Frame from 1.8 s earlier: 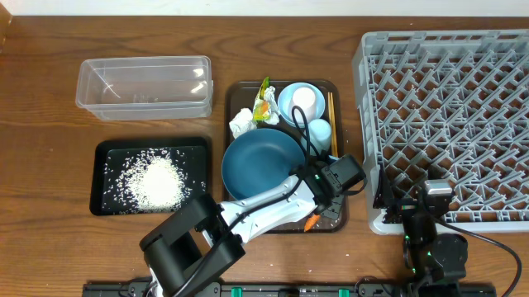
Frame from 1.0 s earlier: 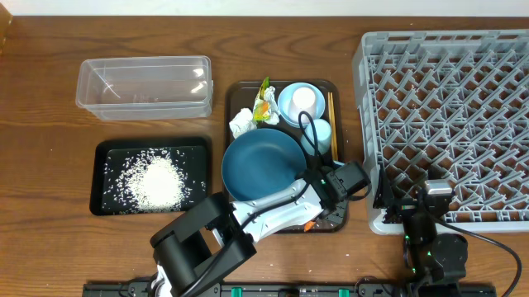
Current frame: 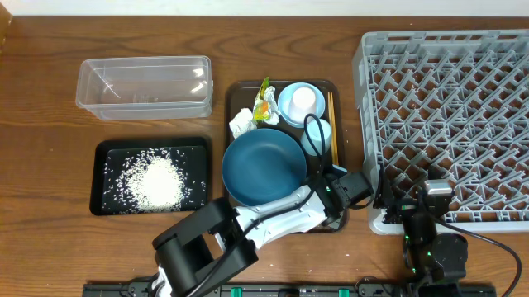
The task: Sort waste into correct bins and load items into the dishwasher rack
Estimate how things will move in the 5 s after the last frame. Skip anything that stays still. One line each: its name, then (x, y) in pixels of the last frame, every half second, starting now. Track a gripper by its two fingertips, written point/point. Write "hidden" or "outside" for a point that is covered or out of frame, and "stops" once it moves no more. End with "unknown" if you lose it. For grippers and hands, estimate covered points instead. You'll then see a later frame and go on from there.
orange carrot: hidden hidden hidden (153, 154) (157, 167) stops
dark blue plate: (264, 168) (264, 168) (264, 168) (264, 168) (264, 168) (264, 168) (264, 168) (264, 168) (264, 169) (268, 175) (272, 181)
left gripper: (320, 214)/(330, 223) (321, 203)/(331, 212) (227, 176)/(236, 175) (147, 156)/(156, 148) (147, 167)/(157, 160) (143, 176)/(165, 159) (155, 172)/(179, 153) (178, 166)/(202, 148) (239, 173)/(260, 167) (264, 192)/(284, 188) (288, 211)/(309, 210)

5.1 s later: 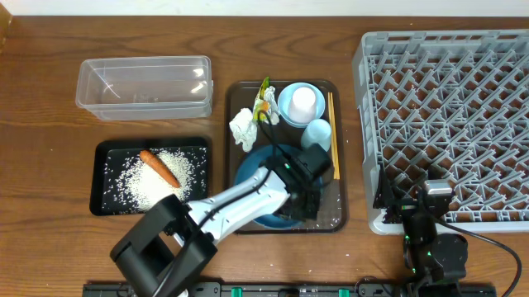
dark blue plate: (277, 187) (310, 192) stops
yellow-green foil wrapper: (263, 101) (263, 101) (263, 101) (263, 101) (263, 101) (263, 101) (263, 99) (264, 90) (264, 80) hidden hidden
left gripper: (293, 217)/(314, 216) (289, 216)/(311, 217) (261, 172)/(278, 173) (250, 132)/(268, 132) (250, 118)/(271, 119) (257, 119)/(275, 120) (262, 115)/(269, 116) (259, 108)/(267, 109) (255, 99)/(262, 101) (218, 125)/(226, 126) (196, 109)/(203, 111)

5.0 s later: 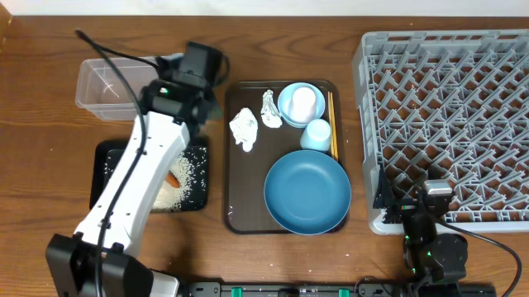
left gripper: (196, 109)/(203, 111) (168, 95)/(175, 96) (159, 99)/(179, 101) (196, 115)/(219, 108) (226, 133)/(250, 124) (231, 139)/(255, 130) (240, 142)/(263, 134) (246, 143)/(264, 138) (250, 141)/(260, 138) (243, 124)/(252, 124) (192, 105)/(201, 106)

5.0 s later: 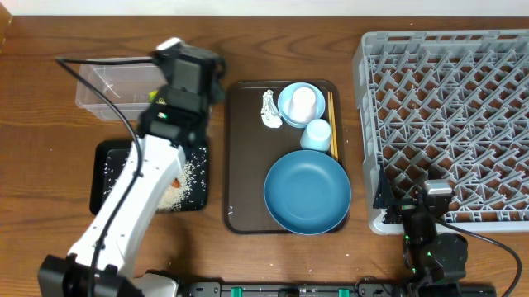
left gripper: (195, 105)/(204, 106) (153, 104)/(164, 105) (154, 107)/(177, 108) (215, 122)/(238, 121) (256, 128)/(280, 127) (260, 120)/(279, 122) (263, 119)/(276, 120) (263, 118)/(272, 119) (244, 103)/(252, 105) (213, 93)/(224, 95) (182, 97)/(198, 97)

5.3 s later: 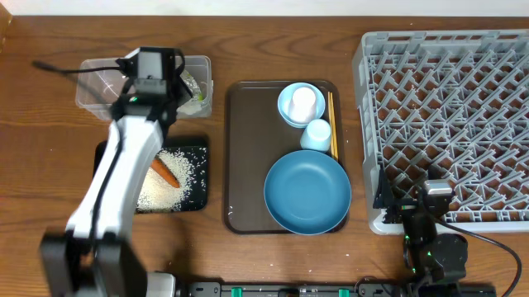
left gripper: (161, 100)/(181, 99) (139, 118)/(158, 113) (117, 136)/(135, 127) (120, 138)/(138, 129) stops
right gripper: (382, 167)/(432, 167) (382, 167)/(432, 167) (382, 167)/(432, 167) (366, 181)/(400, 166) (350, 194)/(369, 165) (353, 183)/(378, 157) (359, 142)/(401, 112) (281, 147)/(325, 122) (245, 177)/(279, 144) (242, 199)/(274, 168) (258, 179)/(288, 154)

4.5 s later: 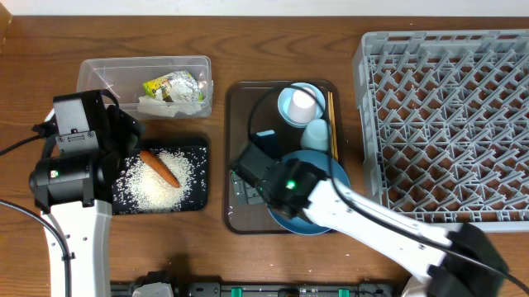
light blue cup: (317, 137) (317, 137) hidden hidden hidden hidden hidden hidden hidden (456, 122) (461, 126)
right gripper: (241, 200)/(273, 169) (257, 180)/(287, 155) (271, 165)/(302, 145) (284, 154)/(318, 138) (296, 145)/(331, 132) (299, 143)/(332, 133) (306, 140)/(337, 131) (315, 134)/(346, 127) (353, 128)/(382, 127) (416, 120)/(441, 130) (449, 120)/(473, 137)

